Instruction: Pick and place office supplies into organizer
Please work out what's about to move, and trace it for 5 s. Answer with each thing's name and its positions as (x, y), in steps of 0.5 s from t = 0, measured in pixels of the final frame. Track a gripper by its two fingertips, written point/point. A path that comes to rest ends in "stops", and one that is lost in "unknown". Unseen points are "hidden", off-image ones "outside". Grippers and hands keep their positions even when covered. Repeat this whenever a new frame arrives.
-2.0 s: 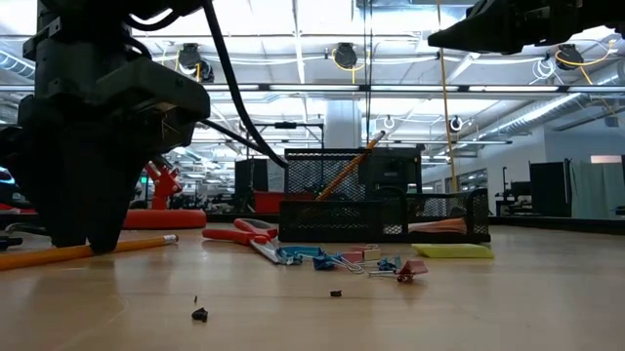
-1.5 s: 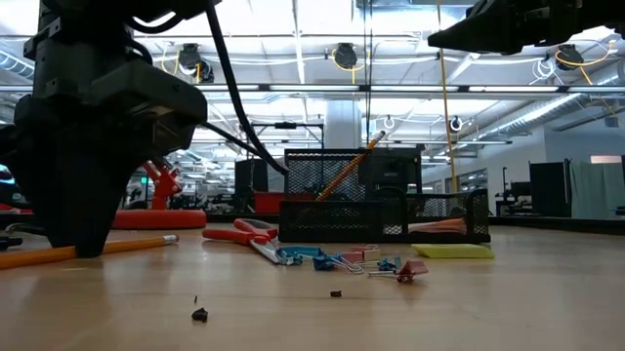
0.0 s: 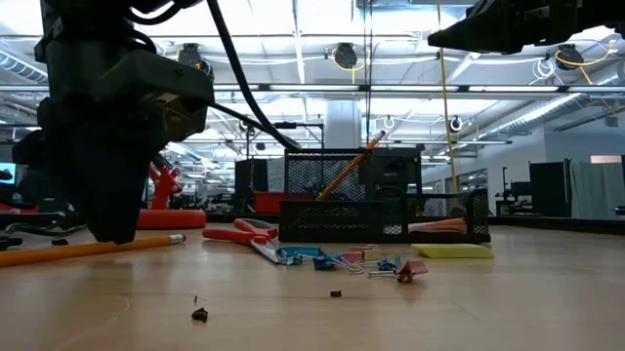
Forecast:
orange pencil: (84, 250) (85, 250) (86, 250) (92, 250) (97, 250) (103, 213) (217, 116) (294, 84) (321, 89) (328, 106) (332, 132)
robot's left gripper: (119, 241)/(132, 237) (110, 259)/(124, 257) (107, 267)/(120, 265) (110, 267)/(121, 266) (120, 266)/(126, 265) (160, 209)/(164, 206) (250, 94)/(253, 89) (322, 60)/(324, 56) (332, 80)/(334, 78) (340, 71)/(342, 68) (350, 130)/(352, 129)

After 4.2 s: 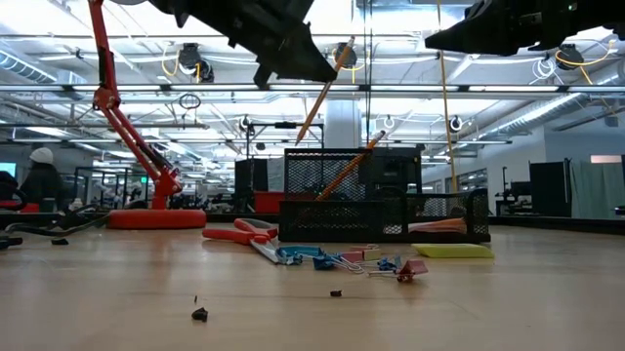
orange pencil: (325, 91) (329, 116) (333, 142) (337, 156) (342, 162) (346, 168) (345, 169) (342, 166) stops
robot's left gripper: (333, 77)/(335, 75) (350, 97)/(352, 96) (348, 136)/(350, 136) (345, 143)/(346, 142) (346, 154)/(348, 153) (353, 163)/(358, 162) (350, 147)/(361, 141) (328, 40)/(334, 28) (214, 13)/(215, 11) (198, 66)/(198, 65) (194, 100)/(194, 99)
robot's right gripper: (427, 43)/(427, 43) (423, 43)/(423, 43) (423, 47)/(423, 47) (423, 49)/(423, 49) (423, 43)/(423, 43) (423, 45)/(423, 45) (423, 45)/(423, 45) (424, 46)/(424, 46) (425, 51)/(424, 51) (424, 45)/(424, 46) (422, 69)/(421, 69)

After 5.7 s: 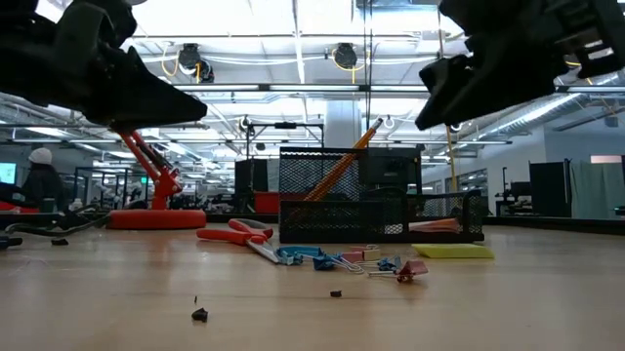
yellow sticky note pad: (453, 251) (453, 251) (453, 251) (452, 251) (454, 249) (462, 241) (423, 198) (385, 155) (357, 154) (336, 182) (336, 182)
robot's right gripper: (441, 120)/(419, 125) (467, 177)/(442, 183) (459, 240)/(441, 237) (469, 266)/(449, 258) (467, 265)/(458, 262) (465, 234)/(457, 233) (446, 193)/(440, 193) (389, 128)/(386, 130) (364, 145)/(361, 146) (340, 175)/(338, 175) (342, 175)/(340, 175)

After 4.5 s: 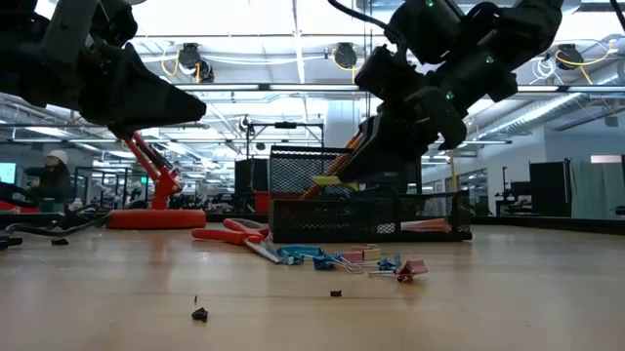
yellow sticky note pad: (336, 182) (336, 182) (333, 211) (331, 231) stops
robot's left gripper: (206, 109)/(205, 104) (206, 109)/(205, 104) (206, 109)/(205, 104) (206, 109)/(205, 104) (206, 109)/(205, 104) (203, 108)/(202, 101) outside outside (2, 114)/outside outside outside
robot's right gripper: (340, 175)/(338, 175) (342, 175)/(340, 175) (342, 174)/(337, 174) (378, 53)/(372, 56) (469, 0)/(468, 1) (482, 23)/(482, 23) (487, 22)/(486, 22) (494, 25)/(494, 25) (503, 16)/(503, 16) (515, 3)/(515, 3) (514, 3)/(514, 3)

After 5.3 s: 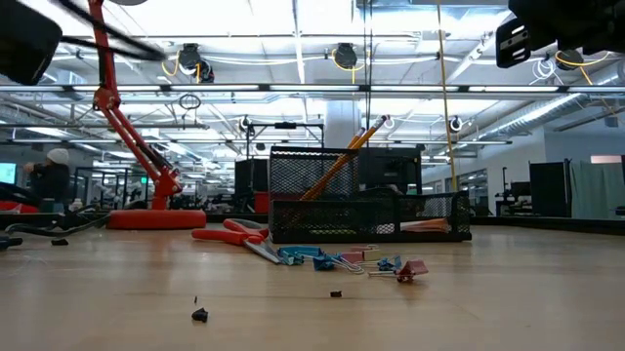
black pen: hidden hidden hidden hidden hidden hidden hidden hidden hidden (24, 250) (245, 80)
robot's left gripper: outside outside outside outside outside outside outside outside outside outside (262, 79)/(266, 72)

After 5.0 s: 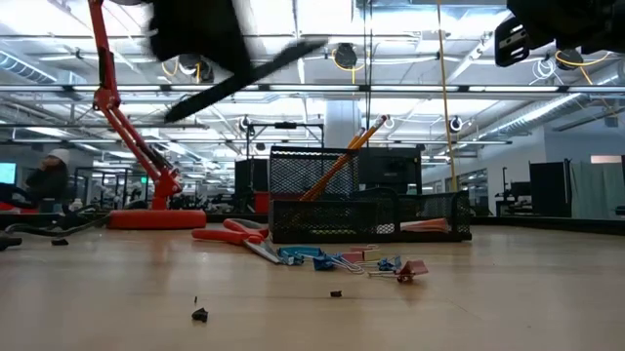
black pen: (245, 80) (325, 29) (339, 63) (336, 107) (319, 142) (315, 153) (319, 163) (322, 171) stops
robot's left gripper: (262, 79)/(266, 72) (335, 22)/(338, 18) (338, 61)/(342, 59) (336, 109)/(339, 107) (321, 141)/(323, 140) (319, 149)/(322, 147) (327, 160)/(331, 157) (328, 155)/(336, 150) (319, 62)/(326, 45) (152, 57)/(152, 35) (2, 92)/outside

